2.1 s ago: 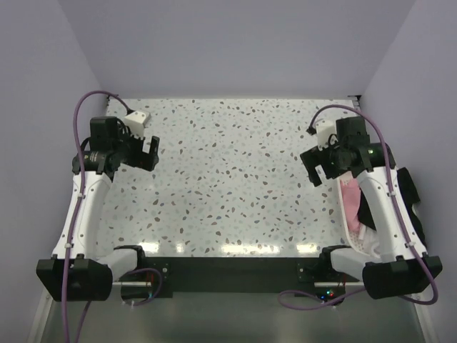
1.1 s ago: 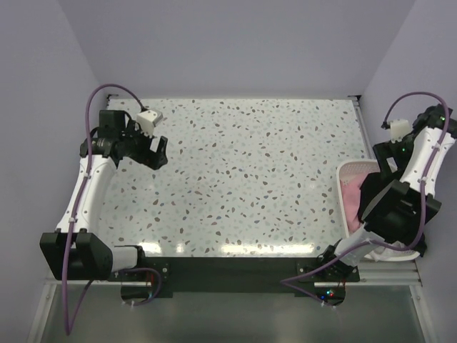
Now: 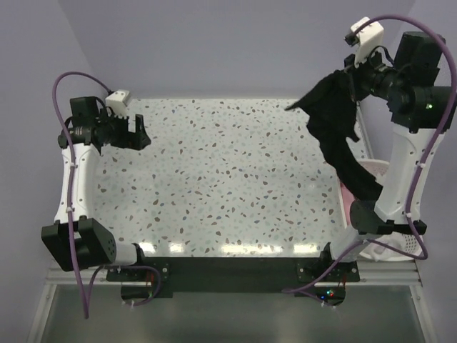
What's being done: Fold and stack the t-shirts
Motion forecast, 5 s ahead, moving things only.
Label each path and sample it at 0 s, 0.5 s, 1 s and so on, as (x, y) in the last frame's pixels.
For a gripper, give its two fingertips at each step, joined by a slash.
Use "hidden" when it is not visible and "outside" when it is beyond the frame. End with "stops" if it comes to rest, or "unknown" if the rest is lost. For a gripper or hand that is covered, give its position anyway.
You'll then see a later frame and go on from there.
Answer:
black t-shirt: (338, 131) (268, 111) (303, 151) (296, 155) (289, 159) (232, 162) (219, 162) stops
robot's left gripper: (129, 136)/(151, 141) (128, 136)/(150, 139) (146, 132)/(166, 143) (208, 147)/(221, 161) (231, 158)/(233, 160) (155, 165)/(159, 167) (147, 166)/(158, 173) (149, 170)/(160, 176) stops
robot's right gripper: (338, 80)/(339, 80) (276, 68)/(277, 68) (328, 126)/(351, 128) (321, 151)/(343, 148) (327, 150)/(349, 145) (308, 154)/(321, 148) (281, 157)/(290, 154) (255, 143)/(262, 138) (240, 164)/(247, 154) (244, 151)/(251, 143) (245, 151)/(253, 142)

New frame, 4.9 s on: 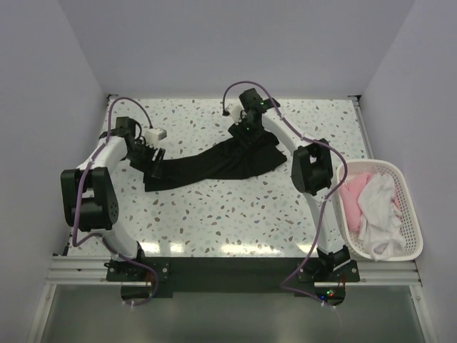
black t-shirt: (221, 160) (222, 160) (224, 159) (225, 159) (226, 159) (226, 159) (224, 155) (219, 165) (215, 175) stops
robot's left gripper: (149, 171)/(161, 176) (149, 171)/(161, 177) (149, 168)/(159, 172) (150, 161)/(159, 165) (156, 164)/(161, 166) (161, 167)/(164, 169) (159, 147)/(159, 147) (149, 201)/(149, 201) (150, 194)/(150, 194) (152, 191)/(152, 191) (152, 190)/(152, 190)
robot's right gripper: (244, 149)/(251, 141) (251, 156)/(256, 150) (252, 143)/(252, 143) (256, 141)/(256, 141) (256, 142)/(256, 142) (256, 143)/(256, 142) (262, 140)/(263, 140) (277, 176)/(284, 169) (269, 169)/(275, 165) (262, 185)/(270, 184) (257, 179)/(262, 179)

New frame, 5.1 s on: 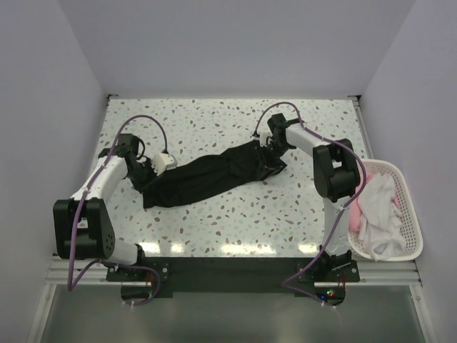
black t-shirt: (214, 175) (214, 175) (216, 173) (229, 149) (239, 136) (232, 163) (234, 174) (234, 175) (234, 175) (234, 175) (230, 169)
robot's left gripper: (152, 190)/(152, 190) (152, 190)/(152, 190) (150, 185)/(150, 185) (144, 131)/(144, 131) (137, 114)/(137, 114) (143, 206)/(144, 214) (164, 151)/(169, 158) (210, 129)/(215, 135) (228, 127)/(230, 137) (228, 141)/(229, 148) (214, 138)/(214, 138)
robot's right gripper: (258, 179)/(262, 179) (258, 180)/(262, 179) (263, 173)/(263, 173) (277, 106)/(277, 106) (310, 64)/(310, 64) (312, 117)/(312, 117) (312, 148)/(312, 148) (313, 157)/(313, 157) (312, 160)/(312, 160) (311, 162)/(311, 162) (307, 142)/(307, 142)

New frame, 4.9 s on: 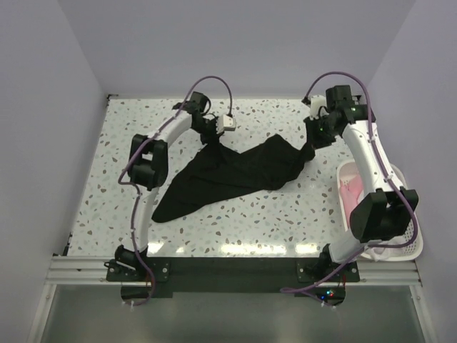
black t-shirt: (231, 174) (221, 125) (236, 129) (233, 137) (232, 99) (237, 80) (235, 144) (238, 170) (238, 169) (237, 163) (230, 153)
robot's left gripper: (219, 143)/(219, 143) (157, 76)/(157, 76) (137, 100)/(137, 100) (136, 88)/(136, 88) (136, 36)/(136, 36) (133, 75)/(133, 75) (161, 181)/(162, 185) (161, 199)/(164, 211) (172, 177)/(178, 184) (170, 152)/(173, 154) (158, 142)/(164, 148)
robot's right gripper: (308, 149)/(308, 149) (310, 81)/(311, 81) (336, 85)/(336, 85) (339, 67)/(339, 67) (327, 32)/(327, 32) (345, 56)/(345, 56) (315, 183)/(321, 179) (306, 187)/(320, 172) (294, 189)/(301, 182) (281, 182)/(289, 176) (283, 176)/(290, 170)

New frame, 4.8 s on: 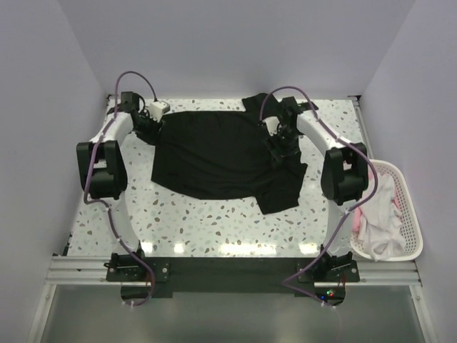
robot's left gripper: (156, 140)/(162, 144) (161, 161)/(167, 167) (159, 163)/(165, 169) (159, 168)/(165, 174) (170, 168)/(176, 175) (171, 174)/(171, 174) (151, 188)/(151, 188) (160, 176)/(163, 192) (251, 217)/(246, 231) (265, 223)/(261, 232) (263, 227)/(263, 228)
robot's right gripper: (274, 168)/(283, 162) (291, 201)/(295, 196) (288, 210)/(290, 207) (274, 224)/(277, 218) (278, 194)/(283, 189) (280, 198)/(286, 193) (281, 200)/(286, 196) (282, 188)/(289, 184) (284, 187)/(290, 185) stops

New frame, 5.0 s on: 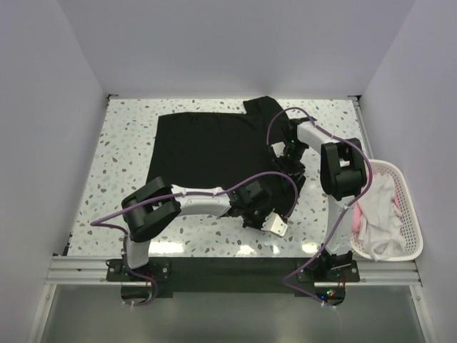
black t-shirt: (228, 159) (227, 165) (227, 171) (227, 173) (226, 173) stops
robot's left gripper: (263, 227)/(263, 228) (252, 237)/(252, 237) (248, 251)/(247, 253) (214, 180)/(215, 187) (168, 197)/(172, 202) (160, 214)/(163, 218) (164, 178)/(170, 191) (156, 104)/(173, 115) (148, 104)/(165, 111) (148, 109)/(164, 114) (152, 115)/(165, 120)
robot's right gripper: (286, 190)/(291, 187) (286, 190)/(291, 187) (288, 198)/(294, 196) (286, 185)/(292, 182) (284, 182)/(291, 179) (282, 181)/(289, 177) (270, 157)/(279, 152) (270, 112)/(282, 109) (271, 117)/(281, 116) (271, 115)/(279, 114) (273, 115)/(276, 115)

